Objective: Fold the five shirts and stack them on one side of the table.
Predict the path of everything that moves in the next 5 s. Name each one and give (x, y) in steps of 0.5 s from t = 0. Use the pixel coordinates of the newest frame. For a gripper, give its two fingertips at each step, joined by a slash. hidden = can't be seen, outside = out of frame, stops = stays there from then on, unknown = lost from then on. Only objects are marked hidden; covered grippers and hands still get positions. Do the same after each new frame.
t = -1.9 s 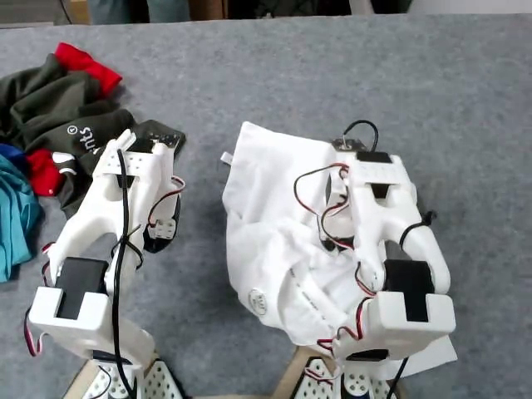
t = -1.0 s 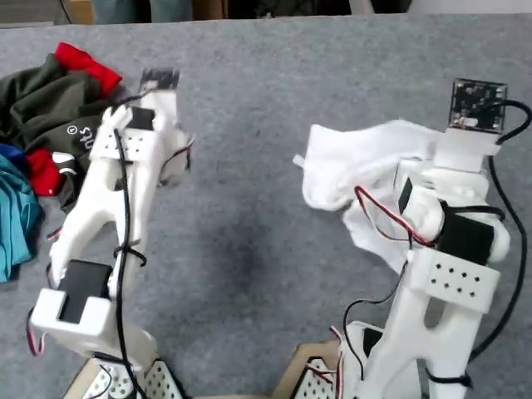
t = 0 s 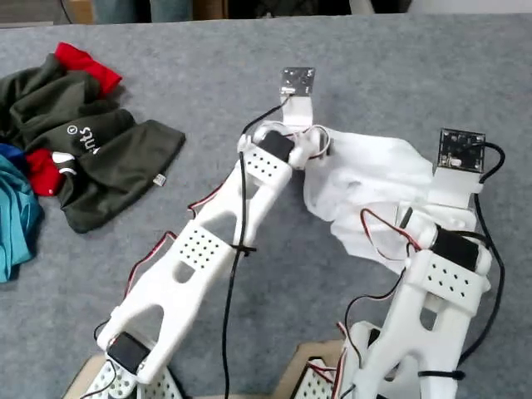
white printed T-shirt: (389, 201) (385, 201) (367, 198) (285, 202) (266, 204) (260, 207) (253, 209) stops
left gripper: (321, 153)/(306, 150) (303, 157)/(293, 154) (237, 135)/(229, 133) (132, 110)/(124, 112) (113, 173)/(104, 175) (94, 185)/(86, 188) (76, 197)/(68, 200) (61, 203)/(53, 206) (52, 200)/(45, 203) (48, 201)/(40, 205) (45, 203)/(37, 206)
right gripper: (409, 206)/(417, 208) (411, 203)/(419, 204) (432, 165)/(441, 166) (422, 163)/(431, 164) (355, 179)/(365, 178) (350, 159)/(364, 156) (345, 138)/(363, 134) (305, 146)/(323, 137) (224, 192)/(238, 175) (205, 221)/(218, 205) (205, 226)/(216, 211)

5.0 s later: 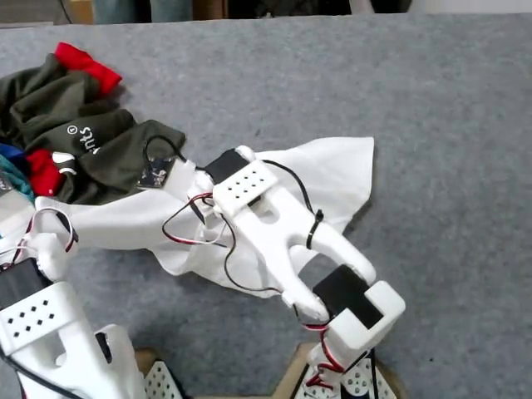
white printed T-shirt: (249, 210) (249, 210) (249, 210) (249, 210) (249, 210) (249, 210) (249, 212) (242, 219) (239, 221) (239, 221) (252, 207)
left gripper: (45, 203)/(37, 206) (45, 203)/(37, 206) (45, 203)/(37, 206) (45, 203)/(37, 206) (47, 205)/(40, 209) (47, 205)/(40, 209) (47, 205)/(40, 209) (48, 207)/(41, 210) (48, 207)/(41, 210) (48, 207)/(41, 210) (60, 189)/(39, 192)
right gripper: (205, 226)/(216, 211) (203, 233)/(210, 224) (199, 220)/(206, 213) (202, 201)/(216, 188) (211, 209)/(224, 195) (198, 224)/(207, 214) (199, 222)/(206, 215) (218, 297)/(223, 290) (216, 323)/(222, 308) (218, 297)/(227, 284) (254, 224)/(264, 217)

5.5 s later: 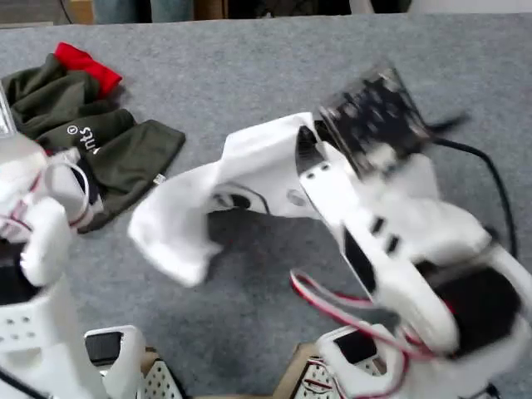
white printed T-shirt: (274, 185) (282, 194) (298, 186) (311, 179) (316, 176) (316, 176) (316, 176) (316, 176) (319, 168) (314, 127) (275, 101)
left gripper: (79, 158)/(37, 162) (127, 206)/(98, 203) (219, 240)/(199, 220) (265, 254)/(247, 230) (287, 261)/(272, 237) (296, 254)/(282, 234) (302, 254)/(288, 238) (303, 254)/(294, 244) (293, 231)/(286, 225) (218, 130)/(209, 128) (84, 79)/(75, 82)
right gripper: (304, 128)/(316, 123) (304, 114)/(315, 108) (351, 90)/(360, 86) (395, 80)/(404, 77) (411, 73)/(420, 71) (411, 73)/(420, 71) (411, 73)/(420, 71) (411, 73)/(420, 71) (411, 61)/(421, 59) (414, 12)/(424, 10) outside

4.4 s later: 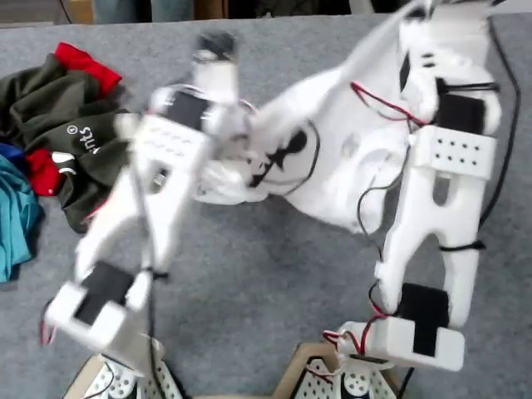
white printed T-shirt: (324, 135) (274, 96) (276, 123) (278, 151) (278, 164) (278, 177) (278, 190) (276, 191) (273, 192) stops
left gripper: (253, 143)/(244, 140) (78, 81)/(69, 83) (109, 74)/(100, 76) (140, 67)/(131, 68) (149, 119)/(138, 119) (158, 171)/(145, 170) (168, 223)/(151, 221) (152, 218)/(132, 217) (136, 214)/(112, 212) (148, 203)/(122, 203) (174, 192)/(152, 196)
right gripper: (414, 12)/(424, 10) outside outside (394, 5)/(404, 3) (392, 56)/(406, 49) (391, 107)/(408, 95) (389, 158)/(411, 141) (387, 176)/(407, 162) (385, 193)/(404, 182) (362, 201)/(379, 194) (331, 216)/(346, 212)

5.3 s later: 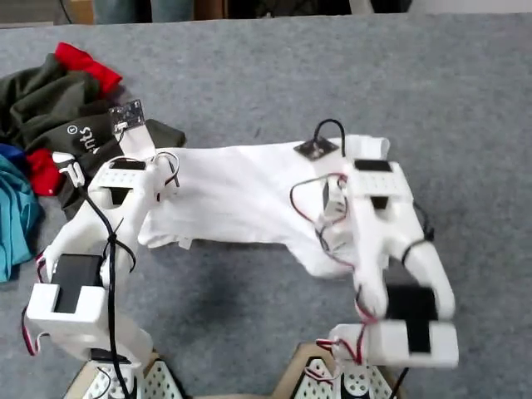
dark green shirt: (85, 141) (85, 141) (85, 141) (85, 141) (85, 141) (66, 139) (42, 136) (48, 140) (51, 143) stops
red shirt: (66, 115) (66, 115) (66, 115) (66, 115) (66, 115) (72, 108) (79, 100) stops
left gripper: (176, 191)/(156, 198) (176, 191)/(156, 198) (176, 191)/(156, 198) (161, 178)/(140, 186) (126, 150)/(103, 158) (66, 126)/(50, 134) (8, 108)/(0, 115) outside (55, 129)/(43, 136) (150, 169)/(124, 175) (175, 186)/(153, 191)
right gripper: (327, 243)/(343, 239) (336, 196)/(355, 190) (344, 143)/(362, 138) (357, 128)/(375, 123) (378, 116)/(397, 110) (379, 121)/(398, 114) (380, 125)/(399, 116) (387, 140)/(409, 133) (377, 229)/(394, 216) (365, 211)/(382, 198) (357, 165)/(375, 158)

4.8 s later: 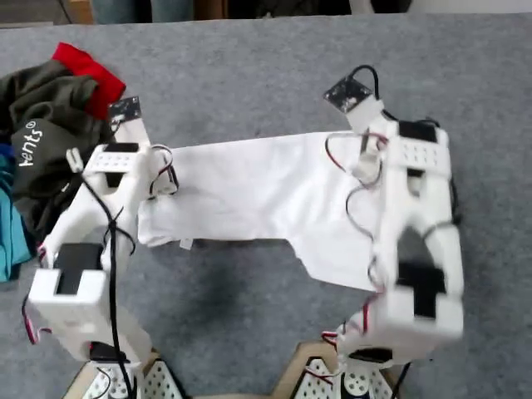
white printed T-shirt: (273, 198) (268, 192) (267, 195) (267, 195) (266, 193) (265, 192) (264, 191) (263, 189) stops
left gripper: (175, 191)/(151, 197) (175, 178)/(155, 183) (169, 185)/(146, 190) (161, 165)/(133, 170) (161, 171)/(131, 178) (160, 178)/(129, 187) (159, 183)/(127, 194) (155, 179)/(123, 191) (146, 163)/(117, 178) (175, 151)/(156, 160) (160, 141)/(148, 148)
right gripper: (359, 178)/(378, 170) (354, 145)/(371, 140) (371, 133)/(386, 128) (367, 138)/(384, 133) (360, 136)/(376, 131) (353, 134)/(367, 129) (347, 132)/(361, 127) (348, 128)/(362, 123) (357, 124)/(375, 119) (374, 138)/(391, 131) (387, 150)/(404, 142)

